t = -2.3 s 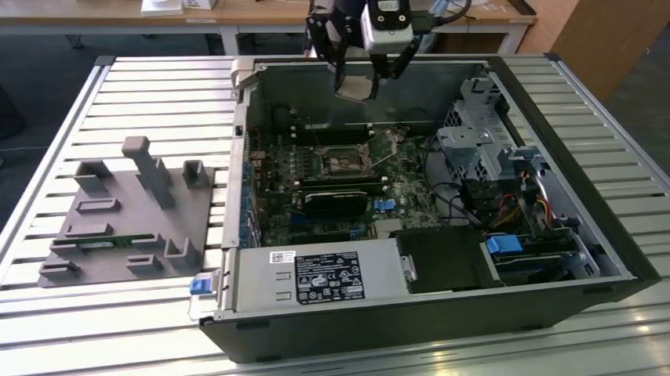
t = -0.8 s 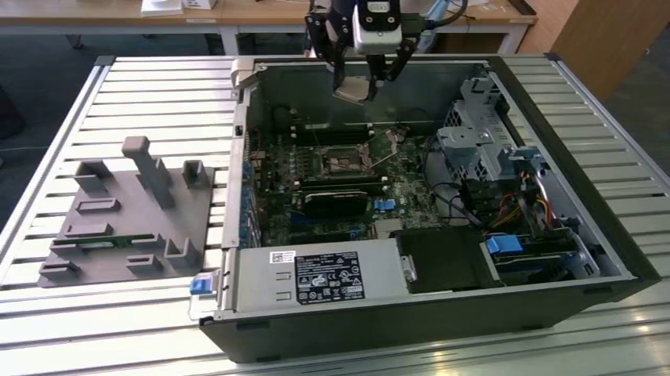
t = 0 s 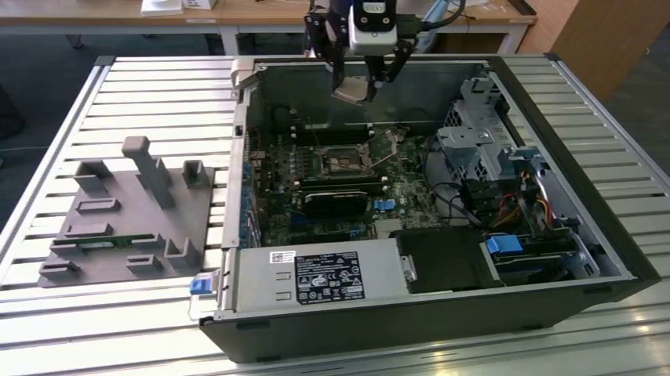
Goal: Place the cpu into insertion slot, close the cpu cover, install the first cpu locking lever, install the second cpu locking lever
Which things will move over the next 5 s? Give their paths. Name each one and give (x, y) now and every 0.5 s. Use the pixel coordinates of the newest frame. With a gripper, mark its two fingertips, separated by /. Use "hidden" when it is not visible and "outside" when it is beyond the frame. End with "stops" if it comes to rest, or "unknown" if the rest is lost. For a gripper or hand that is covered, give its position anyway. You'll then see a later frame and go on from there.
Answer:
gripper: (368, 106)/(340, 96) (367, 107)/(339, 96) (366, 108)/(339, 96) (366, 108)/(339, 96) (365, 108)/(339, 96) (365, 109)/(340, 96) (365, 110)/(341, 96) (365, 112)/(343, 97) (364, 115)/(344, 98) (364, 118)/(346, 100) (363, 120)/(347, 102)

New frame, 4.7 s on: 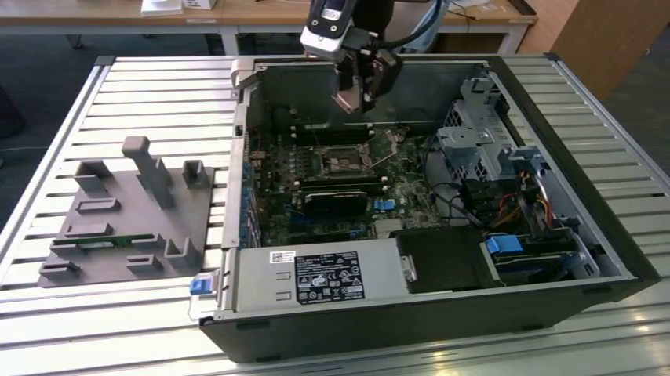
cpu chip: (351, 97) (351, 100) (351, 103) (351, 106) (352, 109) (352, 111) (352, 113) (352, 115) (352, 116) stops
gripper: (364, 119)/(346, 101) (363, 121)/(347, 103) (362, 125)/(348, 106) (361, 128)/(349, 109) (360, 130)/(350, 111) (359, 132)/(349, 112) (359, 134)/(350, 114) (358, 136)/(351, 116) (357, 138)/(351, 118) stops

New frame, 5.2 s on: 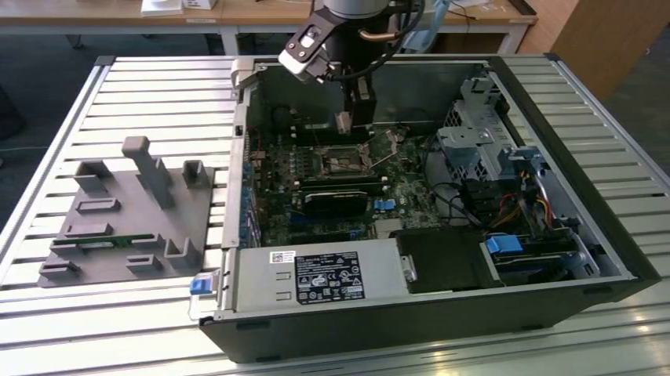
cpu chip: (352, 121) (352, 123) (351, 125) (351, 128) (350, 131) (350, 133) (349, 135) (348, 137) stops
gripper: (356, 142)/(351, 122) (355, 144)/(352, 124) (355, 147)/(352, 127) (355, 150)/(351, 130) (355, 153)/(350, 133) (354, 153)/(349, 133) (353, 154)/(348, 135) (352, 157)/(347, 138) stops

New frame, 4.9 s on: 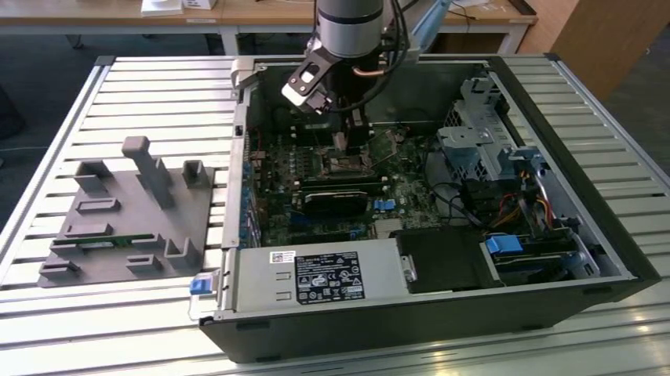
cpu chip: (348, 141) (348, 143) (348, 145) (347, 148) (347, 149) (347, 150) (346, 152) (346, 153) stops
gripper: (351, 160)/(347, 141) (351, 161)/(347, 142) (351, 164)/(346, 145) (350, 167)/(346, 148) (350, 168)/(346, 150) (348, 170)/(345, 151) (348, 171)/(344, 152) stops

